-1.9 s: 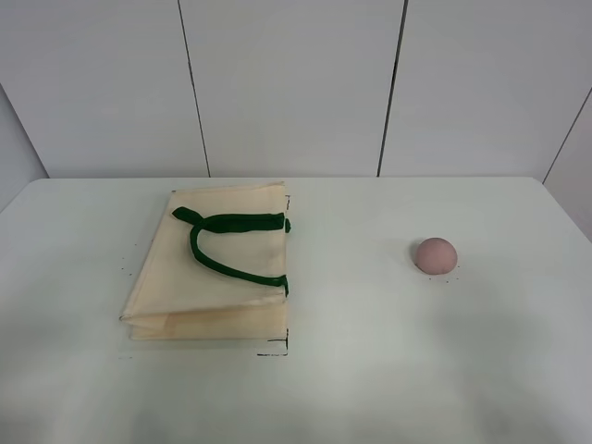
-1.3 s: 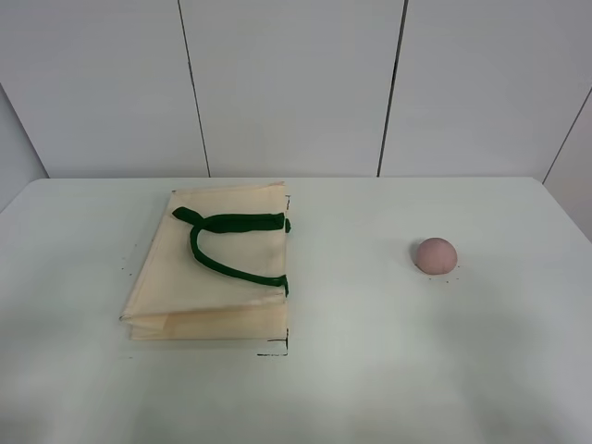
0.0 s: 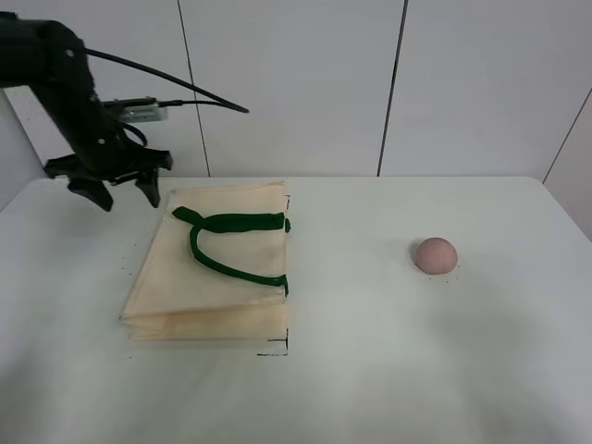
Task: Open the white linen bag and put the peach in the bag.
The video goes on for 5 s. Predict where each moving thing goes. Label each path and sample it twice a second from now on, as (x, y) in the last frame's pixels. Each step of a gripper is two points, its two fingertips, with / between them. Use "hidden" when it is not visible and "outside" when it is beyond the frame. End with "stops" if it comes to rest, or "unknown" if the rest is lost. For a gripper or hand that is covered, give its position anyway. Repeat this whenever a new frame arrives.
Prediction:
cream linen bag with green handles: (213, 263) (213, 263) (213, 263) (212, 262) (218, 254) (228, 244) (231, 232) (237, 233) stops
pink peach: (436, 256) (436, 256) (436, 256) (436, 256) (436, 256) (436, 256) (436, 256) (436, 256) (436, 255) (437, 241) (367, 155)
left gripper: (108, 211)/(155, 207) (158, 239)/(201, 238) (189, 256)/(211, 256) (194, 206)/(203, 206) (196, 143)/(206, 144) (203, 95)/(215, 97) (196, 60)/(209, 63) stops
right gripper: outside outside outside outside outside outside outside (438, 241)/(495, 229) (417, 261)/(465, 251) (428, 245)/(448, 235) (358, 160)/(377, 148)

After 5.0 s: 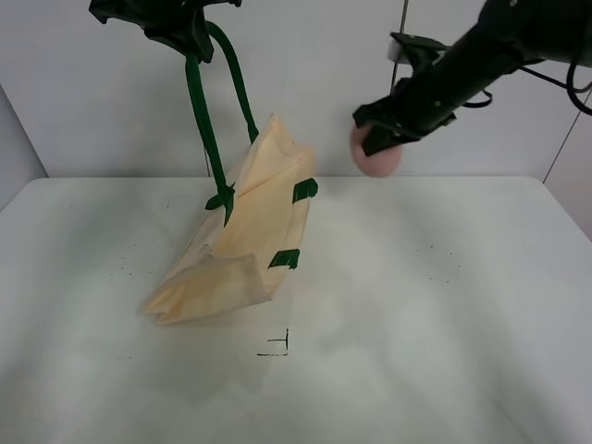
cream linen bag with green handles: (237, 233) (237, 235) (234, 239) (237, 238) (239, 237) (240, 237) (240, 237) (240, 237) (240, 237) (243, 246) (245, 265)
pink peach: (376, 150) (273, 213) (256, 230) (254, 236) (251, 241) (250, 244) (250, 244) (250, 244) (250, 244) (253, 247) hidden
left gripper: (196, 60)/(209, 63) (196, 60)/(209, 63) (196, 60)/(209, 63) (196, 60)/(209, 63) (196, 60)/(209, 63) (196, 60)/(209, 63) (196, 60)/(209, 63) (196, 60)/(209, 63) (196, 60)/(209, 63) (199, 86)/(212, 89) (222, 189)/(233, 190)
right gripper: (366, 155)/(386, 143) (264, 217)/(280, 204) (227, 225)/(278, 205) (315, 223)/(369, 209) (404, 220)/(460, 213) (472, 237)/(536, 231) (516, 278)/(590, 265) outside outside outside outside

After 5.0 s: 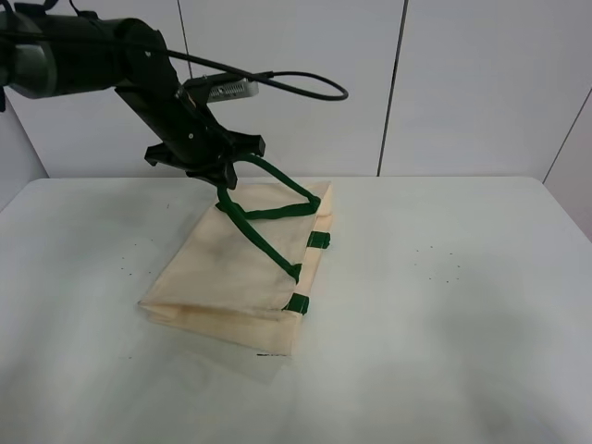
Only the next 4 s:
left gripper: (222, 189)/(233, 190) (187, 195)/(230, 199) (81, 216)/(128, 213) (28, 244)/(75, 240) outside outside outside outside outside

